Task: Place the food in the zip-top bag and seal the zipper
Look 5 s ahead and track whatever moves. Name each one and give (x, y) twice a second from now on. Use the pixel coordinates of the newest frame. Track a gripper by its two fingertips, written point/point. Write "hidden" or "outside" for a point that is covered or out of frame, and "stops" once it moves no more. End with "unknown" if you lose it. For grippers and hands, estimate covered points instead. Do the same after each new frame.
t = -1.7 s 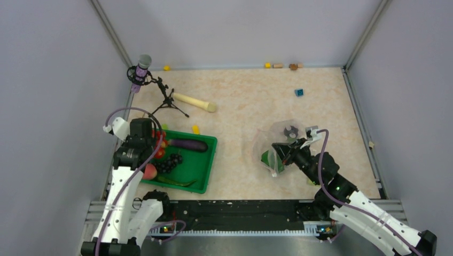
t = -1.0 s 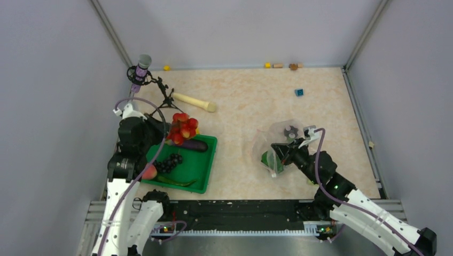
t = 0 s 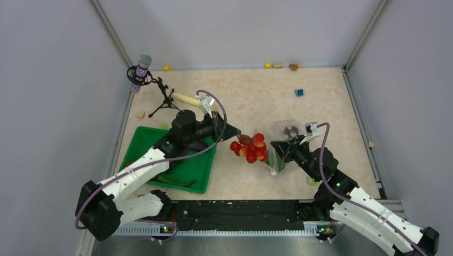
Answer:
red fruit cluster: (250, 148) (254, 151) (259, 154) (265, 155) (267, 154) (271, 150) (274, 149) (274, 150) (266, 143) (255, 134) (255, 130)
clear zip-top bag: (278, 146) (277, 146) (276, 146) (275, 147) (273, 147) (276, 147) (276, 147) (276, 148) (268, 141) (258, 131) (257, 127)
green pepper: (275, 161) (279, 160) (283, 160) (282, 160) (277, 161) (280, 161) (283, 161) (284, 161) (265, 153) (239, 143) (238, 137)
robot's left gripper: (239, 130)/(240, 130) (249, 130)/(250, 130) (258, 138)/(259, 138) (265, 139)/(266, 140) (270, 133)/(274, 136) (260, 135)/(275, 144) (238, 135)/(257, 140) (240, 149)/(255, 152) (257, 152)/(257, 152) (248, 117)/(248, 117) (244, 108)/(244, 108)
robot's right gripper: (272, 141)/(272, 141) (269, 139)/(269, 139) (267, 135)/(267, 135) (267, 134)/(267, 134) (267, 135)/(267, 135) (277, 131)/(277, 131) (280, 130)/(280, 130) (280, 130)/(280, 130) (282, 131)/(282, 131) (294, 127)/(294, 127) (292, 120)/(292, 120)

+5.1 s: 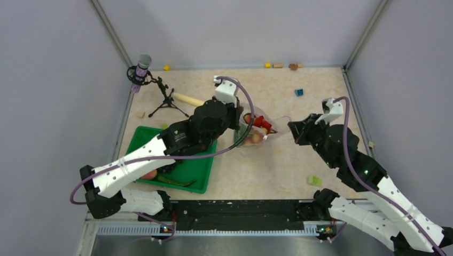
red fruit cluster: (256, 129) (285, 141) (282, 144) (279, 141) (276, 137) stops
dark grape bunch: (168, 163) (168, 163) (168, 163) hidden hidden hidden hidden hidden (175, 161) (183, 160) (200, 149)
clear zip-top bag: (258, 127) (283, 129) (275, 140) (271, 141) (266, 142) stops
green pepper: (241, 136) (266, 141) (264, 149) (262, 151) stops
robot's left gripper: (242, 107)/(242, 107) (256, 108)/(256, 108) (244, 128)/(263, 132) (211, 138)/(231, 136) (167, 155)/(184, 142) (163, 163)/(178, 148) (166, 161)/(179, 146) (168, 159)/(177, 149) (178, 154)/(178, 154) (177, 156)/(178, 155) (195, 143)/(195, 143)
robot's right gripper: (290, 122)/(290, 122) (314, 113)/(314, 113) (281, 125)/(281, 125) (262, 145)/(262, 145) (264, 140)/(264, 140) stops

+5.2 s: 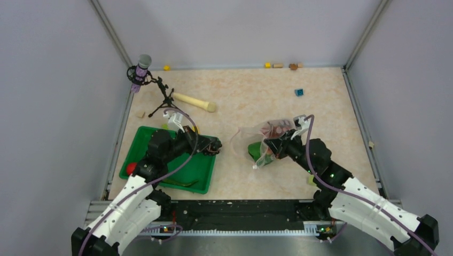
red fruit cluster: (277, 135) (278, 135) (279, 136) (280, 136) (280, 136) (280, 136) (280, 136) (281, 136) (269, 138) (270, 139) (292, 136)
dark grape bunch: (210, 146) (228, 147) (245, 148) (253, 153) (249, 153) (248, 153) (249, 153) (250, 152) (262, 142) (270, 136) (288, 137)
clear zip-top bag: (266, 141) (268, 142) (270, 142) (272, 143) (271, 143) (271, 143) (271, 143) (270, 143) (265, 137) (269, 133) (286, 133)
green pepper: (260, 153) (262, 153) (264, 153) (266, 154) (266, 154) (266, 154) (266, 154) (266, 154) (255, 150) (255, 143) (276, 142)
robot's left gripper: (212, 139)/(212, 139) (234, 139)/(234, 139) (250, 139)/(250, 139) (253, 139)/(261, 144) (244, 138)/(258, 144) (226, 143)/(239, 145) (233, 144)/(239, 144) (236, 143)/(236, 143) (245, 126)/(245, 126) (245, 103)/(245, 103) (266, 110)/(266, 110)
robot's right gripper: (266, 139)/(266, 139) (266, 139)/(266, 139) (268, 138)/(268, 138) (268, 138)/(268, 138) (268, 138)/(268, 138) (269, 138)/(269, 138) (269, 138)/(269, 138) (271, 138)/(271, 138) (286, 128)/(286, 128) (286, 134)/(286, 134) (302, 130)/(302, 130)

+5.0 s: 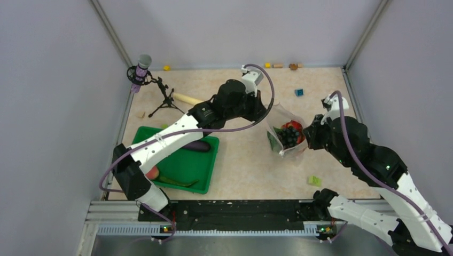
red fruit cluster: (292, 136) (290, 138) (287, 142) (285, 141) (285, 139) stops
dark grape bunch: (288, 136) (282, 146) (278, 154) (279, 158) stops
clear zip-top bag: (287, 133) (282, 141) (276, 147) (272, 149) stops
green pepper: (276, 141) (274, 149) (272, 154) (270, 156) stops
robot's left gripper: (266, 110)/(266, 110) (256, 128)/(260, 129) (245, 128)/(257, 132) (207, 128)/(227, 126) (177, 147)/(193, 134) (171, 158)/(183, 142) (177, 156)/(187, 140) (179, 152)/(186, 140) (180, 152)/(184, 144) (178, 153)/(182, 145) (178, 143)/(183, 136)
robot's right gripper: (303, 129)/(303, 129) (286, 143)/(286, 143) (280, 141)/(280, 141) (273, 143)/(273, 143) stops

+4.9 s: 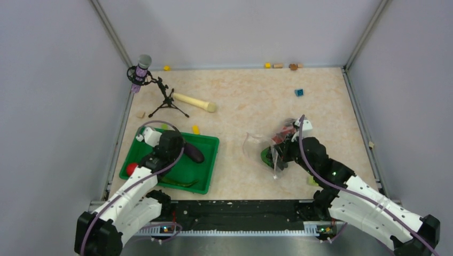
red fruit cluster: (286, 136) (286, 138) (279, 146) (271, 155) (266, 161) stops
dark grape bunch: (280, 161) (277, 157) (264, 148) (255, 154) (247, 159) (247, 162) (248, 163) hidden hidden hidden (248, 162)
purple eggplant: (189, 149) (201, 137) (223, 134) (238, 135) (244, 139) (243, 149) (244, 162) (249, 166) (251, 163) (248, 165) (244, 164)
clear zip-top bag: (272, 148) (272, 147) (269, 149) (265, 154) (259, 161) stops
green pepper: (270, 157) (270, 156) (269, 158) (260, 166) (253, 174) (253, 177) (253, 179) (252, 177) (251, 175) (253, 178) (254, 179)
robot's left gripper: (177, 145)/(182, 138) (194, 128)/(200, 124) (224, 123)/(229, 129) (239, 127)/(243, 136) (248, 127)/(252, 137) (247, 141)/(250, 152) (248, 164)/(246, 175) (252, 158)/(250, 169) (256, 158)/(252, 168) (251, 159)/(248, 170) (251, 153)/(247, 173)
robot's right gripper: (276, 144)/(276, 144) (274, 143)/(274, 143) (266, 138)/(266, 138) (260, 141)/(260, 141) (253, 144)/(253, 144) stops

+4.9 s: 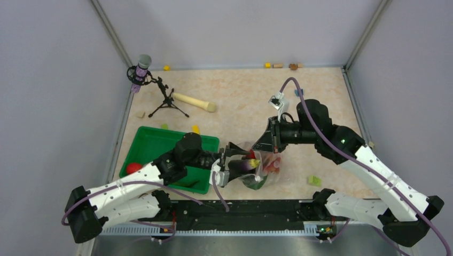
red fruit cluster: (265, 161) (264, 160) (266, 160) (270, 156) (271, 155) (272, 154) (265, 150) (244, 144) (252, 144) (254, 140) (252, 133)
dark grape bunch: (248, 162) (248, 161) (250, 160) (254, 157) (256, 155) (257, 154) (254, 150) (242, 142) (254, 139) (258, 132) (257, 127)
purple eggplant: (243, 165) (244, 163) (247, 165) (250, 162) (250, 160) (249, 159) (252, 152) (261, 130) (268, 129) (267, 120) (264, 119)
clear zip-top bag: (257, 164) (256, 163) (257, 162) (260, 158) (261, 156) (262, 155) (258, 147) (250, 130) (258, 132) (262, 127) (259, 123)
green pepper: (255, 180) (253, 178) (255, 179) (261, 173) (263, 170) (263, 167) (253, 159) (229, 143) (243, 139) (248, 130) (246, 125)
robot's left gripper: (251, 154)/(247, 173) (240, 141)/(243, 169) (211, 143)/(229, 146) (212, 158)/(227, 160) (221, 162)/(231, 161) (231, 161)/(233, 161) (237, 149)/(237, 149) (241, 101)/(241, 101) (260, 117)/(260, 117) (249, 101)/(249, 101) (251, 91)/(251, 91)
robot's right gripper: (253, 147)/(253, 147) (255, 143)/(255, 143) (258, 142)/(258, 142) (260, 142)/(260, 142) (260, 141)/(260, 141) (260, 140)/(260, 140) (262, 138)/(262, 138) (283, 115)/(283, 115) (280, 123)/(280, 123) (299, 118)/(299, 118) (289, 121)/(289, 121)

